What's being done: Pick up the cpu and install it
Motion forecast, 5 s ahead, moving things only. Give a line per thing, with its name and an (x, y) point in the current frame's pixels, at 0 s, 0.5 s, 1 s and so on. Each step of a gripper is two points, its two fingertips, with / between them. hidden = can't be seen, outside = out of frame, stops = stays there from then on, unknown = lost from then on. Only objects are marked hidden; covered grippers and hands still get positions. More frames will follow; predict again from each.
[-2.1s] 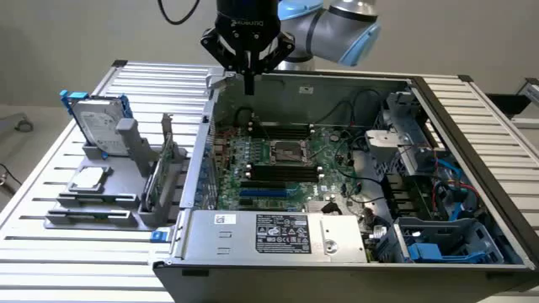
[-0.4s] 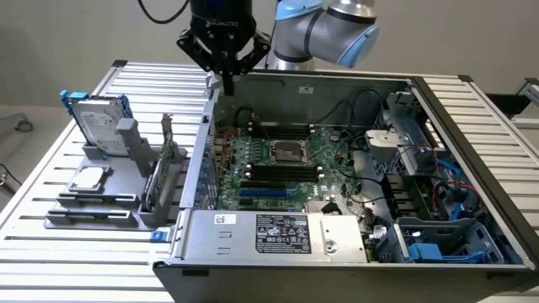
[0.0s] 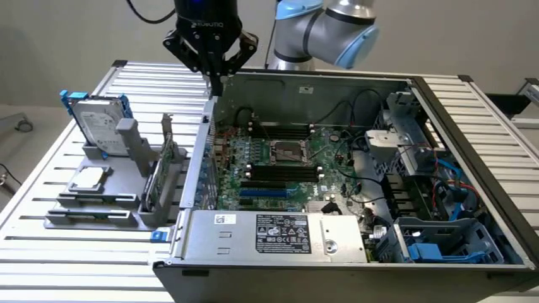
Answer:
gripper: (220, 92)/(220, 92) (206, 93)/(205, 93) (191, 94)/(191, 94) (177, 94)/(177, 94) (163, 94)/(163, 94) (149, 94)/(149, 94) (135, 94)/(135, 94) (121, 94)/(121, 94) (108, 93)/(108, 93) (97, 95)/(97, 95) (84, 98)/(84, 97)

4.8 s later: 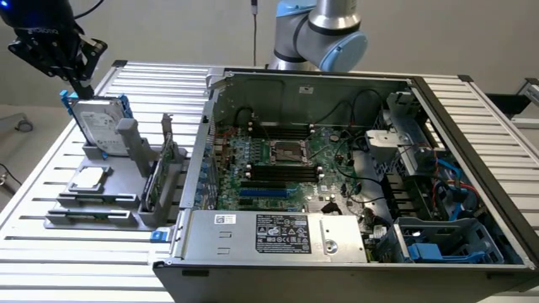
gripper: (89, 97)/(89, 97) (79, 99)/(79, 99) (75, 101)/(75, 101) (72, 102)/(71, 102) (66, 102)/(65, 102) (63, 102)/(63, 102) (63, 101)/(63, 101) (63, 101)/(63, 101) (63, 101)/(63, 101) (64, 102)/(62, 102) (71, 101)/(55, 101)

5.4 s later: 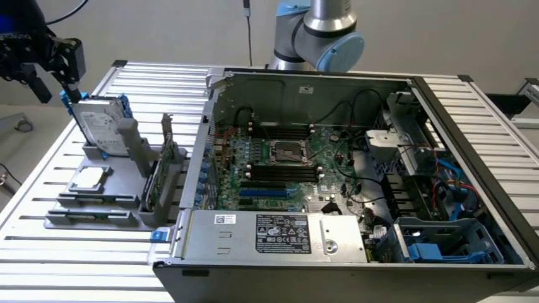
gripper: (75, 101)/(50, 101) (78, 104)/(50, 104) (81, 108)/(52, 108) (83, 112)/(52, 112) (85, 116)/(54, 116) (86, 121)/(55, 121) (86, 125)/(55, 126) (87, 130)/(57, 131) (87, 135)/(57, 135) (87, 139)/(58, 139) (89, 143)/(59, 144)

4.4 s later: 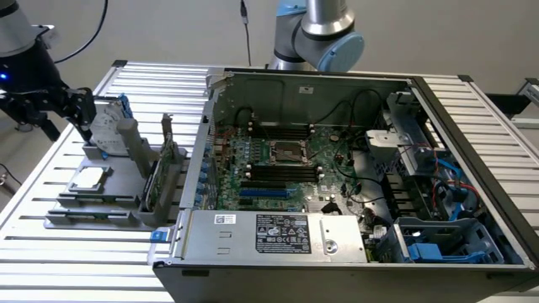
gripper: (87, 138)/(57, 139) (88, 142)/(59, 143) (90, 146)/(61, 147) (92, 149)/(63, 151) (93, 153)/(65, 154) (96, 156)/(67, 158) (98, 159)/(70, 161) (98, 161)/(69, 162) (99, 162)/(71, 164) (100, 165)/(73, 167) (101, 168)/(73, 170)

